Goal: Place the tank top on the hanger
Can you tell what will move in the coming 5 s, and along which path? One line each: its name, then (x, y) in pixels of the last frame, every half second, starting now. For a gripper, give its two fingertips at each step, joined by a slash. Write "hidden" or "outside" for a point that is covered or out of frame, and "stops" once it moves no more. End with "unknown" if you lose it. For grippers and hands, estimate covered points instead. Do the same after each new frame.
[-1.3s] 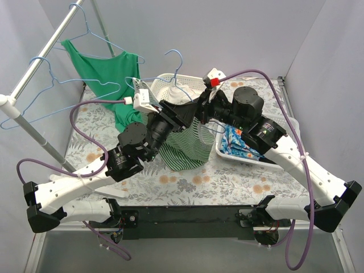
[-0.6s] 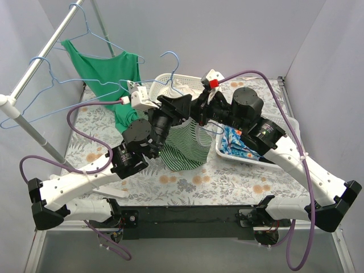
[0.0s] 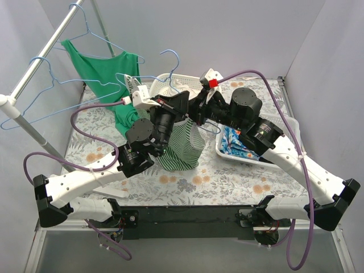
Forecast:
green and white striped tank top: (171, 133) (159, 129) (150, 121) (150, 117) (144, 109) (144, 109) (153, 113) (146, 110) (133, 104) (127, 102) (125, 102)
blue wire hanger for striped top: (168, 92) (155, 88) (142, 70) (139, 62) (125, 47) (127, 49) (143, 55) (132, 52) (106, 47) (95, 48) (88, 51)
empty blue wire hanger: (58, 95) (57, 95) (53, 93) (52, 93) (47, 91) (50, 92) (58, 95) (54, 92) (54, 89) (56, 92) (51, 93)
robot's left gripper: (185, 91)/(187, 90) (171, 87)/(172, 86) (158, 66)/(159, 65) (165, 62)/(166, 61) (136, 40)/(137, 38) (140, 41)/(141, 40) (154, 48)/(155, 47) (140, 42)/(141, 40) (112, 40)/(113, 38) (102, 37)/(102, 36) (102, 43)/(102, 41)
robot's right gripper: (177, 106)/(177, 106) (177, 110)/(184, 102) (189, 113)/(197, 104) (195, 116)/(203, 108) (195, 118)/(204, 109) (195, 120)/(204, 111) (196, 121)/(205, 112) (199, 122)/(207, 113) (194, 123)/(203, 114) stops

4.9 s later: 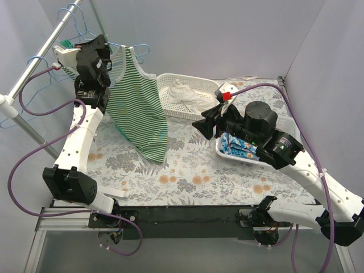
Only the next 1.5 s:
empty blue wire hanger: (51, 93) (51, 94) (59, 92) (57, 95)
robot's left gripper: (101, 37)/(101, 35) (101, 51)/(102, 40) (110, 66)/(120, 50) (152, 76)/(172, 71)
robot's right gripper: (192, 123)/(201, 114) (193, 123)/(201, 114) (195, 124)/(203, 115) (201, 127)/(212, 119)

